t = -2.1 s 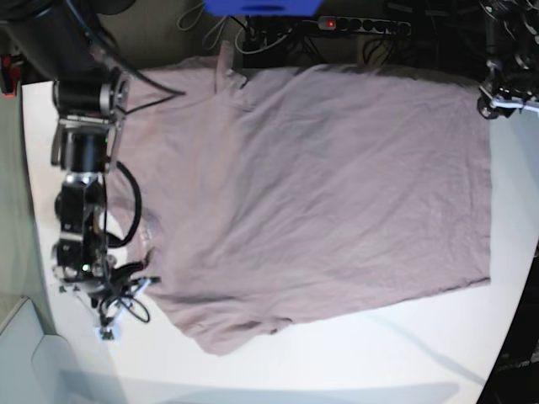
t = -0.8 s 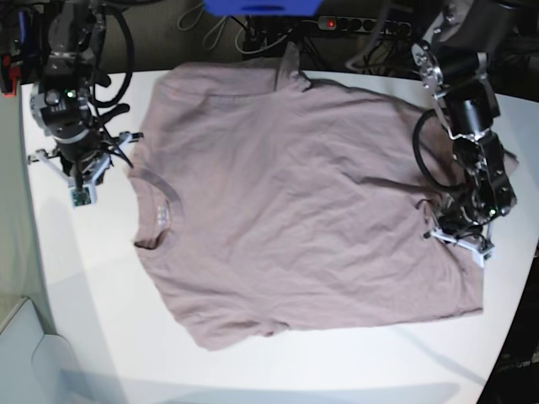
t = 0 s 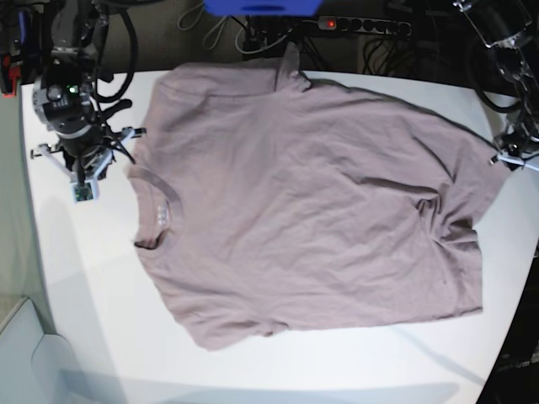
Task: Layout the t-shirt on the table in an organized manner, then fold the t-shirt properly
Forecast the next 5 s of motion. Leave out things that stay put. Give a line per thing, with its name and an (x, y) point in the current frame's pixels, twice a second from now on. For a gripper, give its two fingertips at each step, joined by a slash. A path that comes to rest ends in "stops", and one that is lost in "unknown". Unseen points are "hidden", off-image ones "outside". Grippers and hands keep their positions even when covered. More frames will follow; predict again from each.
mauve t-shirt: (301, 205) (301, 205) (301, 205) (301, 205) (301, 205) (301, 205) (301, 207) (301, 211) (299, 216) (293, 221) (292, 223)
robot's left gripper: (521, 155)/(505, 165) (528, 164)/(513, 175) (511, 171)/(496, 181) (511, 161)/(495, 171) (496, 170)/(493, 172) (495, 161)/(494, 161) (493, 159)/(492, 160) (493, 160)/(492, 161) (490, 161)/(489, 162) (479, 164)/(478, 164) (478, 163)/(477, 164)
robot's right gripper: (103, 176)/(101, 176) (102, 175)/(101, 175) (102, 173)/(101, 173) (101, 174)/(100, 174) (108, 158)/(107, 158) (160, 120)/(158, 121) (205, 78)/(180, 85) (196, 99)/(172, 104) (169, 178)/(147, 183) (138, 148)/(112, 156) (173, 104)/(148, 110)

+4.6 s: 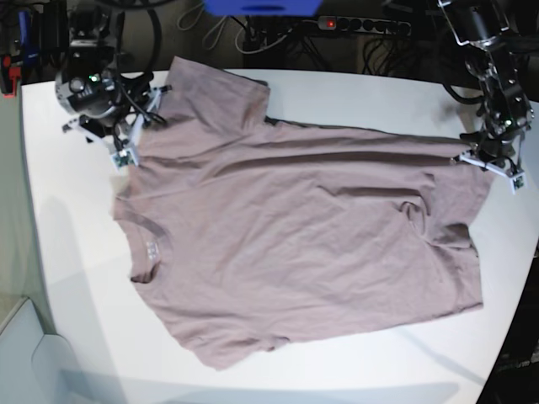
mauve t-shirt: (292, 222) (292, 224) (292, 225) (290, 224) (291, 240) (298, 284) (293, 326) (241, 353) (221, 333) (238, 312) (249, 303)
robot's left gripper: (478, 163)/(477, 164) (478, 164)/(477, 164) (478, 161)/(478, 161) (472, 153)/(471, 154) (481, 188)/(479, 188) (489, 266)/(488, 266) (483, 397)/(481, 398) outside outside outside (435, 399)/(433, 399)
robot's right gripper: (146, 125)/(121, 133) (173, 103)/(148, 110) (201, 107)/(177, 114) (195, 118)/(193, 119) (150, 147)/(148, 148) (105, 279)/(103, 279) (60, 400)/(58, 400) outside outside outside outside

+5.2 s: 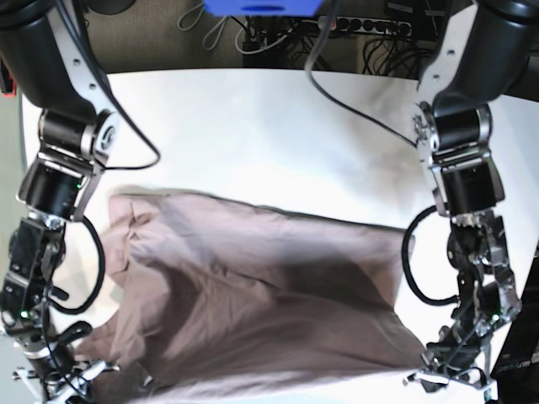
mauve t-shirt: (250, 299) (241, 275) (241, 276) (241, 276) (241, 276) (241, 276) (245, 277) (253, 262) (255, 283) (263, 254) (268, 228)
robot's left gripper: (429, 389)/(428, 390) (430, 385)/(409, 399) (452, 315)/(410, 334) (447, 240)/(406, 254) (419, 245)/(376, 253) (395, 246)/(393, 246) (408, 243)/(407, 243) (412, 265)/(410, 265) (433, 264)/(432, 264) (445, 220)/(443, 220) (430, 152)/(428, 152)
robot's right gripper: outside (103, 402)/(77, 401) (86, 338)/(58, 339) (125, 216)/(95, 223) (119, 180)/(91, 183) (130, 193)/(104, 195) (139, 215)/(127, 217) (139, 210)/(136, 212) (108, 265)/(105, 267) (105, 222)/(103, 223) (114, 139)/(111, 141)

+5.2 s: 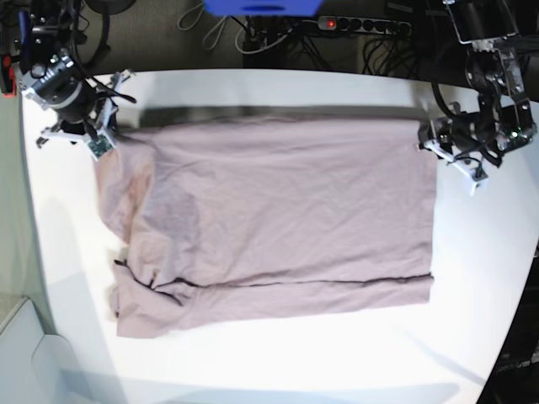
mauve t-shirt: (269, 219) (267, 215) (267, 215) (268, 217) (269, 220) (269, 224) (269, 224) (269, 224) (272, 226) (285, 237) (291, 243)
robot's left gripper: (430, 142)/(422, 144) (468, 174)/(450, 183) (409, 199)/(399, 203) (414, 260)/(403, 264) (433, 297)/(423, 302) (482, 171)/(468, 178) (488, 143)/(472, 151) (488, 140)/(471, 148) (488, 140)/(472, 148) (490, 137)/(474, 145) (461, 135)/(443, 142)
robot's right gripper: (114, 133)/(105, 139) (86, 136)/(62, 151) (92, 138)/(76, 147) (92, 134)/(77, 142) (71, 126)/(56, 132) (101, 107)/(78, 114) (147, 105)/(122, 113) (151, 108)/(126, 116) (140, 116)/(139, 116) (113, 212)/(112, 212) (171, 247)/(169, 248)

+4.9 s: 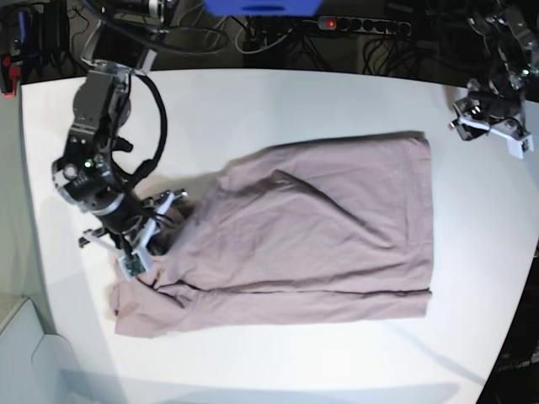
mauve t-shirt: (291, 243) (291, 243) (291, 243) (291, 244) (289, 245) (270, 257) (263, 262) stops
robot's left gripper: (478, 130)/(462, 138) (439, 133)/(420, 139) (439, 144)/(421, 151) (415, 157)/(401, 161) (415, 172)/(414, 172) (418, 235)/(417, 236) (412, 261)/(412, 263) (413, 241)/(394, 280) (409, 259)/(379, 291) (417, 241)/(386, 272) (410, 246)/(383, 280)
robot's right gripper: (161, 251)/(159, 252) (175, 245)/(173, 246) (173, 239)/(172, 239) (167, 234)/(166, 234) (165, 234)/(164, 234) (163, 234)/(161, 235) stops

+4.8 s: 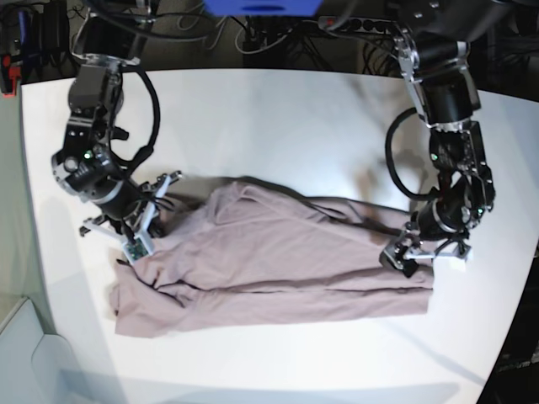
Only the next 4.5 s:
robot's left gripper: (415, 234)/(386, 267) (384, 306)/(362, 345) (411, 280)/(386, 317) (396, 278)/(364, 307) (390, 293)/(369, 312) (395, 299)/(374, 319) (392, 280)/(372, 301) (388, 286)/(375, 299) (386, 285)/(376, 295) (384, 288)/(384, 288)
robot's right gripper: (160, 233)/(159, 233) (157, 227)/(155, 227) (149, 226)/(148, 227) (150, 227)/(149, 228) (151, 224)/(149, 224) stops

